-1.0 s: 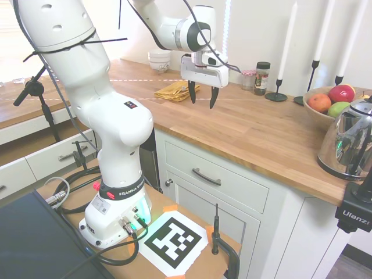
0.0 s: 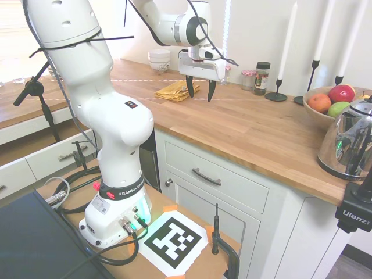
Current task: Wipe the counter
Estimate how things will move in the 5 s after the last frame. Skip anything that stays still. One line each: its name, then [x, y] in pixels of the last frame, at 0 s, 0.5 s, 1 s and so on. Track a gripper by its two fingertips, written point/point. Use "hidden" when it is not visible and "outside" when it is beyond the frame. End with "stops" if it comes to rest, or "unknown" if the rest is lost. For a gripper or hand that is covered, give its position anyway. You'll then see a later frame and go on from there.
yellow folded cloth: [177, 91] [177, 91] [177, 91] [177, 91] [177, 91] [177, 91] [183, 91] [186, 91] [191, 91] [198, 93] [216, 99]
robot gripper: [192, 98]/[209, 102] [183, 87]/[199, 90] [175, 82]/[190, 84] [172, 88]/[187, 89] [172, 92]/[187, 94] [173, 92]/[188, 94] [178, 92]/[188, 94] [182, 91]/[188, 91] [187, 91]/[192, 92] [195, 93]/[199, 94] [213, 99]/[217, 100]

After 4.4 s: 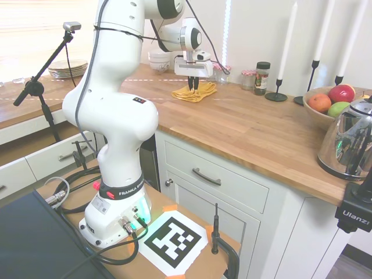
yellow folded cloth: [194, 92] [212, 98] [230, 104] [245, 109] [255, 113] [243, 109] [221, 103] [207, 100] [195, 97] [189, 96] [183, 96]
robot gripper: [191, 92]/[195, 92] [209, 98]/[214, 98] [227, 103]/[232, 104] [242, 108]/[247, 110] [252, 112]/[257, 113] [239, 108]/[244, 109] [218, 102]/[223, 103] [203, 100]/[208, 101] [191, 98]/[195, 98] [185, 97]/[190, 98] [179, 97]/[186, 98]

